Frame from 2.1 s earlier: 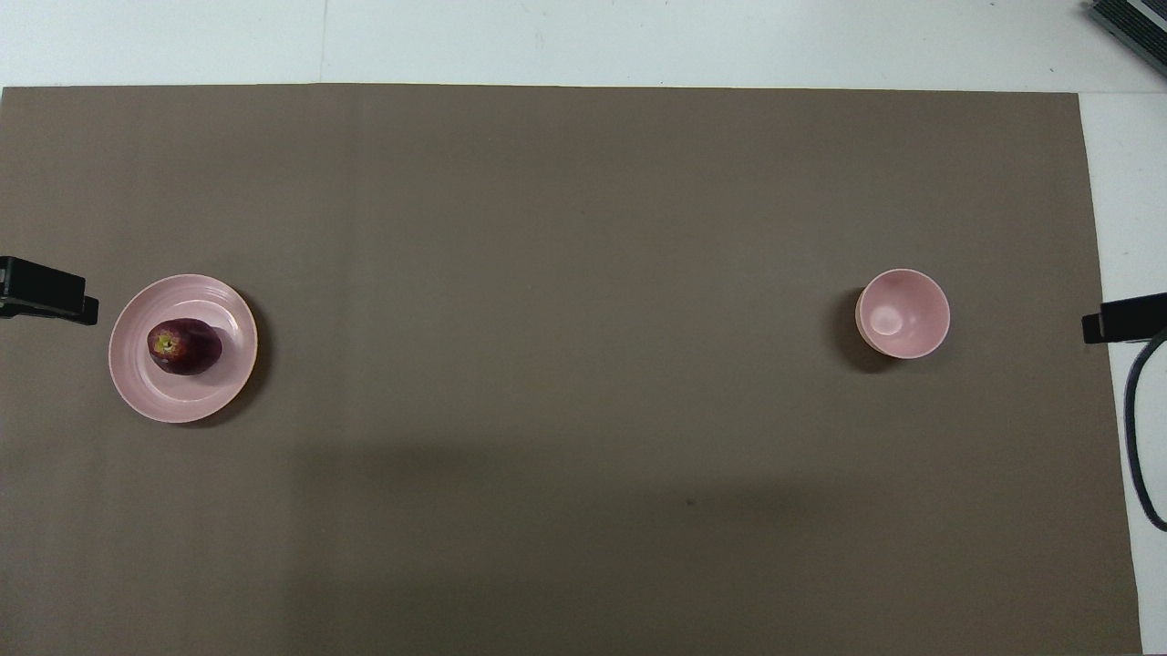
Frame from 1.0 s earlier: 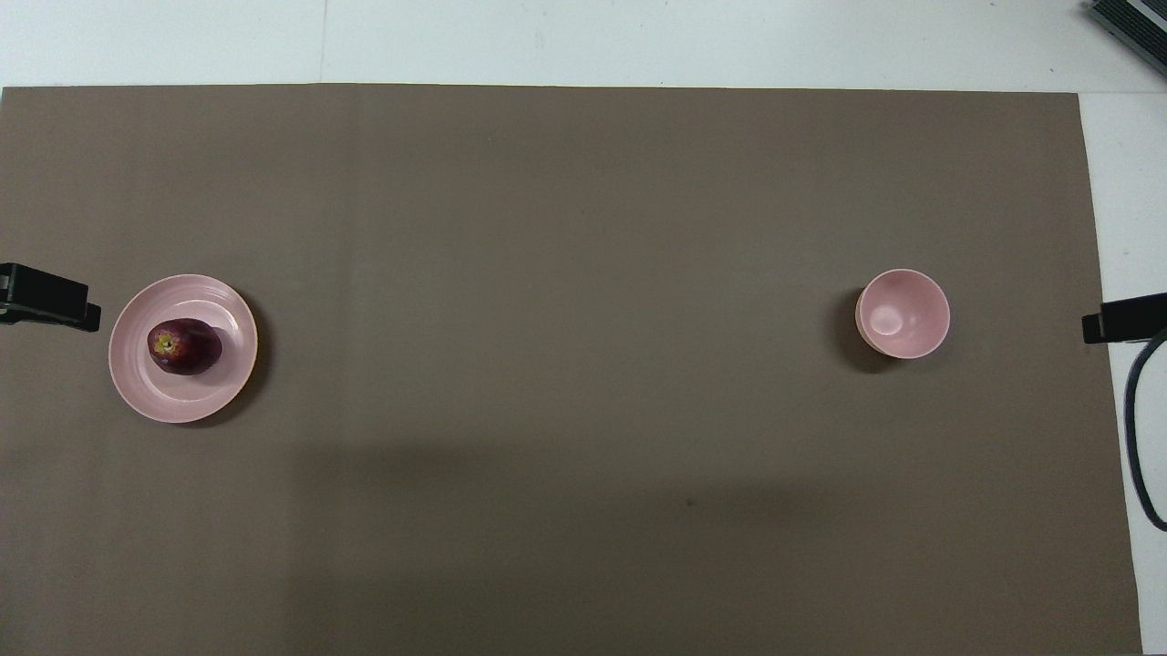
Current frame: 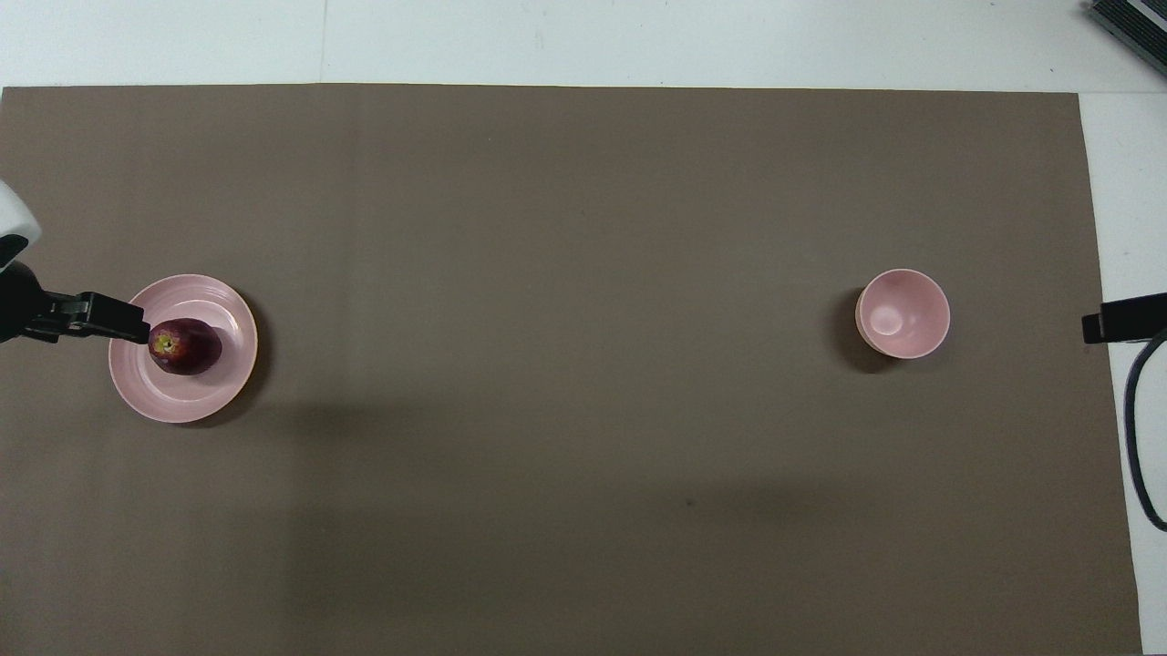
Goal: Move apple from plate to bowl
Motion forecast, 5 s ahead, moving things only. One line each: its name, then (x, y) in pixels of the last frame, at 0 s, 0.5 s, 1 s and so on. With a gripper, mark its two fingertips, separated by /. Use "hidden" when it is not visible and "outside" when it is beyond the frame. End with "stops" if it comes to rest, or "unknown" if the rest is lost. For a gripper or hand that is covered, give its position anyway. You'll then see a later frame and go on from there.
dark red apple: (184, 346) (184, 346) (183, 346) (181, 346) (178, 343) (172, 335) (189, 335) (229, 345) (299, 376) (414, 405) (526, 407)
robot's left gripper: (139, 333)/(54, 332) (157, 338)/(80, 335) (191, 338)/(123, 335) (205, 340)/(140, 340) (208, 344)/(155, 344) (198, 328)/(144, 327) (220, 330)/(170, 339) (256, 329)/(214, 353) (319, 357)/(279, 390) (446, 393)/(400, 431) (560, 388)/(515, 435)
robot's right gripper: outside/(1093, 330) outside/(1095, 330) outside/(1103, 336) outside/(1105, 340) outside/(1104, 340) outside/(1086, 348) (1048, 366)/(965, 371) (880, 350)/(816, 351) (792, 366)/(745, 360) (725, 383)/(689, 367) (716, 386)/(681, 370)

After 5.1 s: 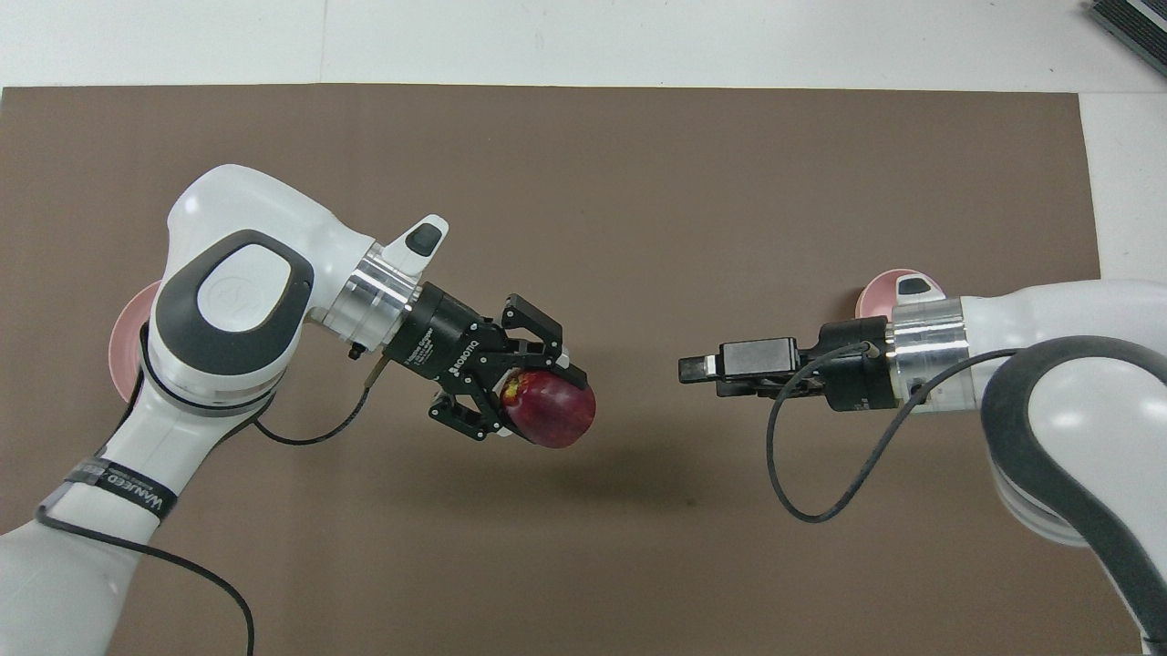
dark red apple: (549, 406) (614, 397) (668, 393) (712, 407) (718, 411) (718, 412) (746, 412) (801, 389) (870, 343) (906, 309) (912, 299)
robot's left gripper: (582, 383)/(539, 432) (653, 355)/(624, 418) (703, 356)/(680, 424) (741, 370)/(719, 441) (747, 375)/(725, 445) (748, 369)/(721, 454) (711, 355)/(683, 440) (608, 358)/(568, 428) (496, 373)/(440, 423) (411, 361)/(344, 398) (348, 361)/(272, 378)
robot's right gripper: (717, 386)/(682, 372) (711, 388)/(681, 372) (722, 396)/(699, 380) (724, 410)/(702, 398) (722, 411)/(702, 400) (721, 412)/(701, 401) (734, 417)/(709, 409) (823, 384)/(786, 392) (893, 331)/(840, 353) (943, 270)/(889, 310) (941, 265)/(892, 309)

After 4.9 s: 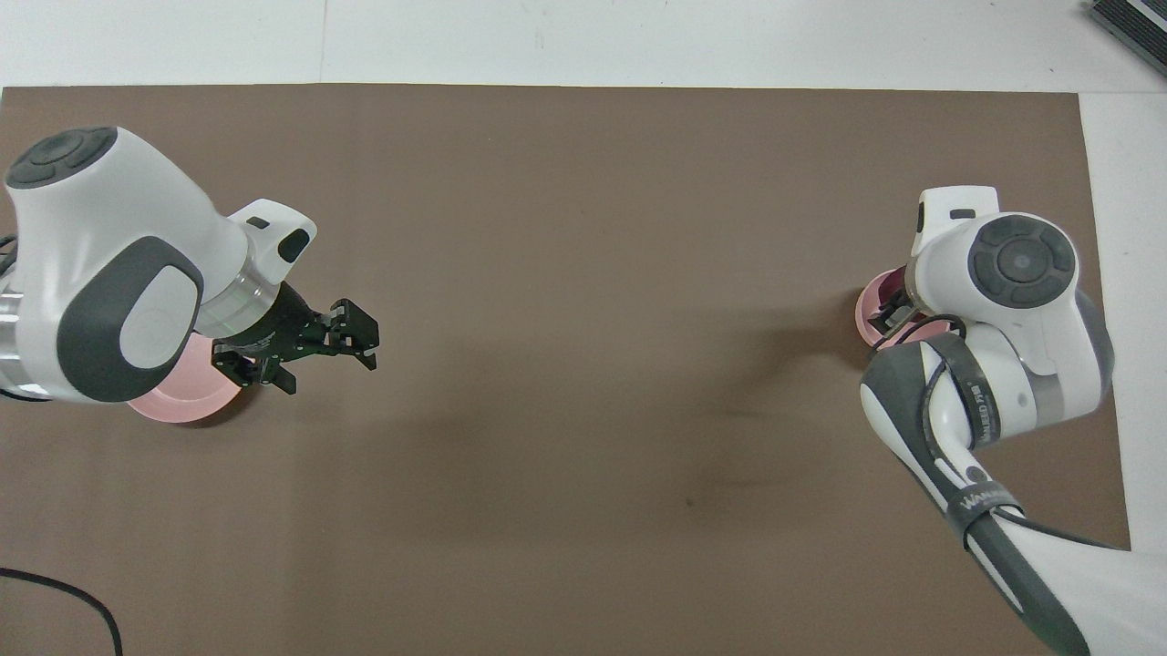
dark red apple: (912, 299) (911, 302) (906, 312) (906, 317) stops
robot's left gripper: (365, 361)/(291, 383) (303, 360)/(222, 366) (229, 357)/(143, 365) (199, 344)/(106, 353) (199, 345)/(105, 353) (131, 318)/(33, 324) (120, 307)/(16, 307) (115, 313)/(11, 310) (105, 339)/outside stops
robot's right gripper: (940, 265)/(891, 309) (939, 271)/(891, 314) (932, 283)/(885, 325) (934, 291)/(887, 331) (935, 295)/(888, 334) (940, 294)/(888, 337) (941, 292)/(887, 334) (943, 284)/(882, 320) (963, 278)/(891, 301) (1071, 307)/(978, 323) outside/(1079, 330)

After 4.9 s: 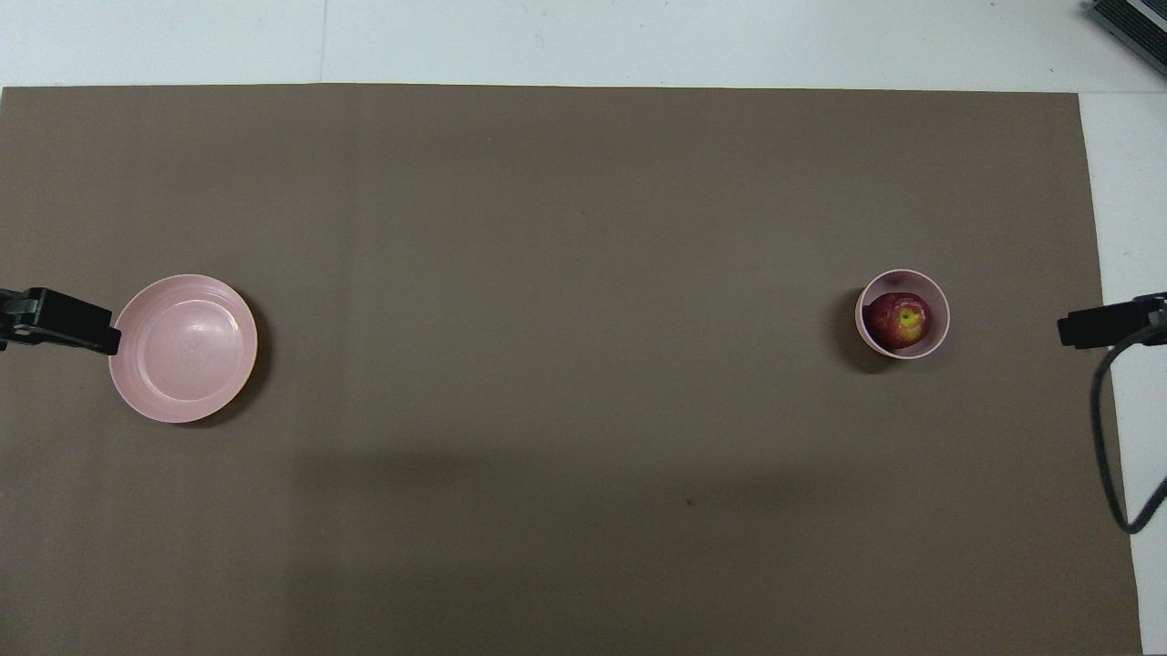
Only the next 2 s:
robot's right gripper: outside/(1070, 331) outside/(1079, 328) outside/(1079, 351) outside/(1080, 366) outside/(1080, 366)

